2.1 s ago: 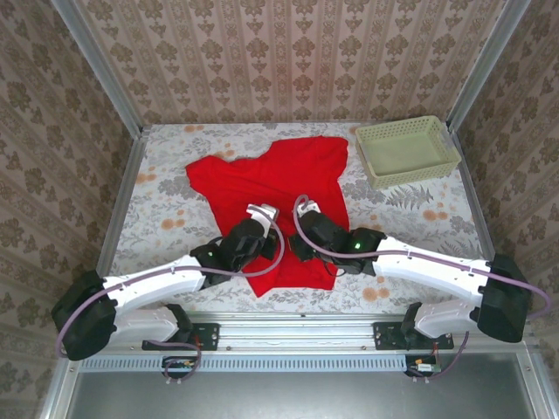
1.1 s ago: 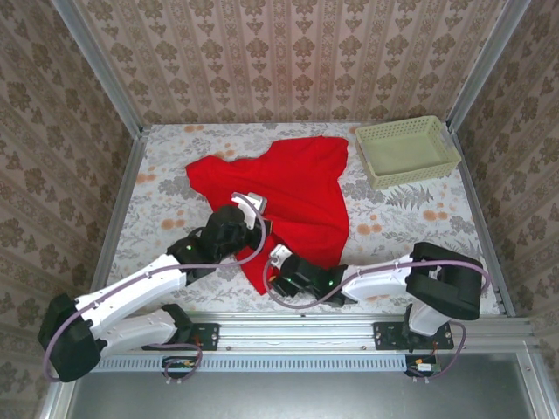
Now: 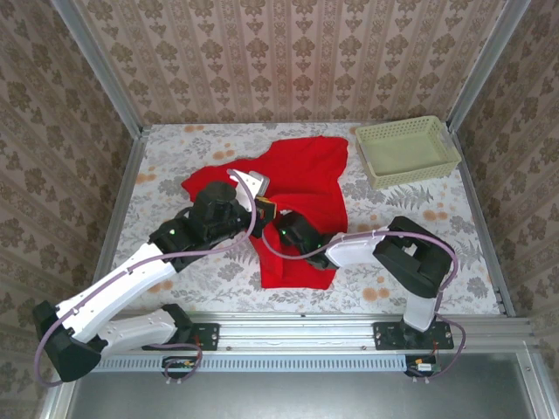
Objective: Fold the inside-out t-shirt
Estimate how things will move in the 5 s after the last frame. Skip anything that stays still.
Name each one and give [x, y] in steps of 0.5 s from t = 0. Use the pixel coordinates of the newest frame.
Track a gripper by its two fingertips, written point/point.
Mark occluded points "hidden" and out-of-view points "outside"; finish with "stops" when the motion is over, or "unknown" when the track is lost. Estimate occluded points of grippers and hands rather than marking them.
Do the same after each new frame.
red t-shirt: [279, 205] [286, 204] [282, 197] [279, 190] [273, 190] [265, 200] [256, 209] [259, 215] [266, 227] [271, 230] [262, 196]
robot's left gripper: [275, 204]/[275, 205] [277, 188]/[278, 189] [287, 179]/[287, 179] [294, 161]/[294, 161] [265, 139]/[266, 139] [200, 134]/[201, 133] [189, 175]/[189, 175] [195, 188]/[198, 187] [228, 192]/[252, 193] [268, 204]/[275, 207] [204, 159]/[204, 159]
robot's right gripper: [280, 223]/[298, 215] [279, 208]/[300, 205] [271, 188]/[294, 189] [268, 185]/[291, 186] [283, 190]/[285, 190] [283, 208]/[284, 208] [271, 219]/[272, 219] [273, 214]/[274, 214] [280, 211]/[281, 211] [287, 215]/[288, 215] [339, 187]/[339, 187]

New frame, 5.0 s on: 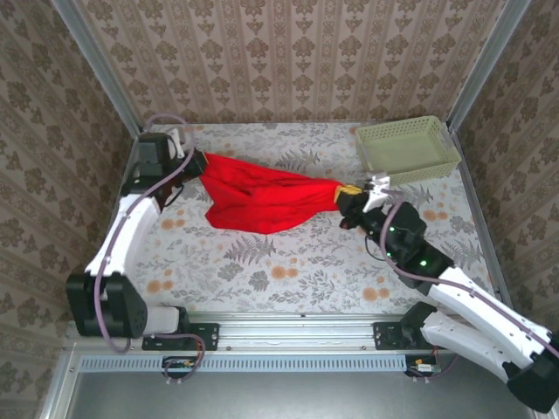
red t-shirt: [262, 196] [278, 230] [278, 230] [278, 230] [278, 230] [277, 230] [277, 230] [276, 230] [273, 223] [277, 230] [281, 232]
robot's left gripper: [204, 159]/[205, 159] [235, 207]/[235, 206] [233, 204]/[253, 204] [258, 232]/[278, 238] [269, 230]/[270, 230] [266, 207]/[266, 207] [264, 211]/[265, 211] [264, 212]/[264, 212] [249, 185]/[249, 185] [251, 166]/[256, 165] [264, 221]/[286, 229]
robot's right gripper: [337, 187]/[338, 187] [339, 223]/[353, 222] [303, 228]/[323, 224] [304, 233]/[320, 235] [305, 234]/[320, 236] [300, 234]/[316, 233] [290, 236]/[307, 234] [285, 217]/[297, 216] [295, 206]/[296, 206] [319, 185]/[320, 185] [322, 203]/[323, 203]

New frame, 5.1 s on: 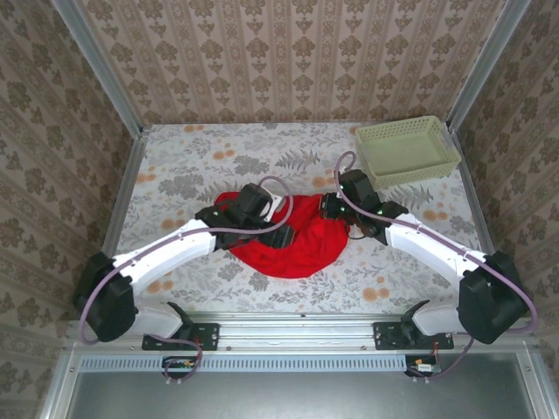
red t-shirt: [281, 232] [285, 230] [294, 215] [286, 227] [285, 226] [284, 226] stops
robot's left gripper: [267, 225]/[288, 234] [273, 239]/[275, 239] [286, 204]/[286, 205] [235, 232]/[253, 228] [254, 221]/[280, 236] [265, 217]/[283, 232] [261, 209]/[269, 213] [259, 203]/[264, 204] [259, 204]/[263, 205] [261, 207]/[261, 207] [258, 203]/[258, 203]
robot's right gripper: [323, 202]/[324, 202] [333, 194]/[334, 194] [335, 160]/[336, 160] [296, 180]/[314, 180] [318, 219]/[335, 219] [320, 229]/[336, 231] [310, 234]/[325, 234] [272, 228]/[285, 225] [262, 226]/[275, 223] [271, 224]/[272, 224] [292, 227]/[293, 227]

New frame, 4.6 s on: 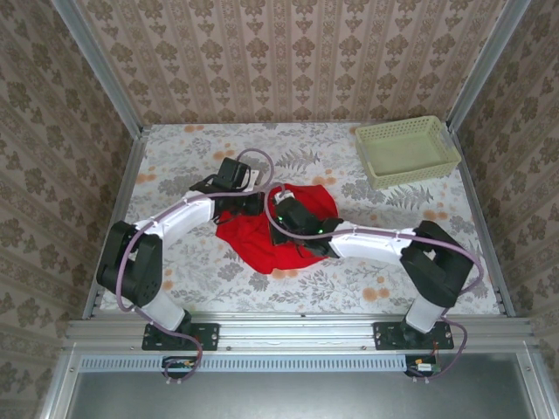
red t-shirt: [279, 226] [280, 226] [281, 227] [282, 227] [282, 227] [278, 216] [272, 211] [282, 222] [289, 230] [285, 230] [274, 218]
robot's left gripper: [261, 206]/[261, 206] [256, 201]/[257, 201] [262, 199]/[262, 199] [265, 209]/[265, 209] [263, 210]/[263, 210] [233, 177]/[233, 177] [240, 157]/[240, 157] [267, 214]/[285, 217] [214, 223]/[236, 217] [233, 215]/[240, 212] [212, 165]/[212, 165]
robot's right gripper: [273, 224]/[274, 224] [302, 223]/[302, 223] [347, 227]/[347, 227] [321, 217]/[342, 215] [314, 225]/[323, 223] [317, 192]/[318, 192] [347, 157]/[348, 157] [397, 227]/[398, 228] [344, 233]/[368, 234] [289, 242]/[311, 237] [320, 195]/[321, 195]

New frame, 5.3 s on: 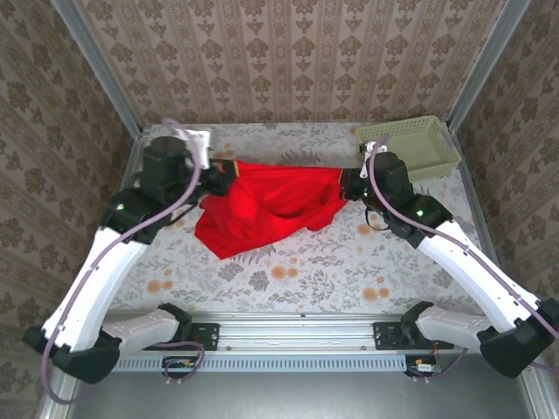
red t-shirt: [264, 202] [283, 220] [292, 228] [291, 227] [291, 224] [292, 224] [290, 224] [286, 223] [291, 224] stops
robot's left gripper: [235, 165]/[235, 165] [268, 216]/[285, 218] [261, 243]/[278, 246] [271, 242]/[279, 244] [278, 226]/[278, 226] [282, 227]/[282, 227] [282, 227]/[282, 227] [266, 211]/[266, 211] [280, 220]/[282, 220] stops
robot's right gripper: [345, 172]/[346, 172] [353, 210]/[373, 214] [309, 248]/[327, 248] [320, 237]/[329, 238] [309, 225]/[320, 224] [287, 233]/[298, 232] [292, 230]/[293, 230] [316, 231]/[317, 231] [293, 242]/[303, 239] [293, 232]/[305, 231] [287, 216]/[294, 216]

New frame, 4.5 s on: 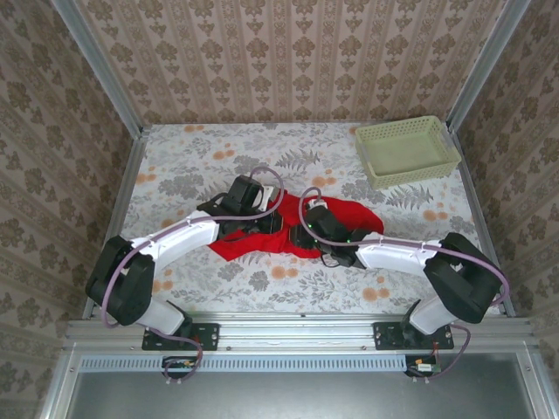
robot's left gripper: [280, 224]/[281, 224] [280, 224]/[281, 224] [276, 220]/[277, 220] [275, 225]/[280, 225] [274, 222]/[282, 224] [279, 223]/[287, 225] [274, 223]/[283, 225] [271, 223]/[281, 225] [267, 223]/[278, 225] [264, 224]/[276, 225] [215, 215]/[235, 214]
robot's right gripper: [293, 232]/[305, 232] [287, 216]/[294, 216] [293, 223]/[294, 223] [301, 238]/[302, 238] [308, 245]/[309, 245] [311, 250]/[319, 247] [298, 253]/[306, 248] [297, 245]/[305, 241] [301, 245]/[310, 240] [309, 239]/[310, 239] [340, 223]/[341, 223]

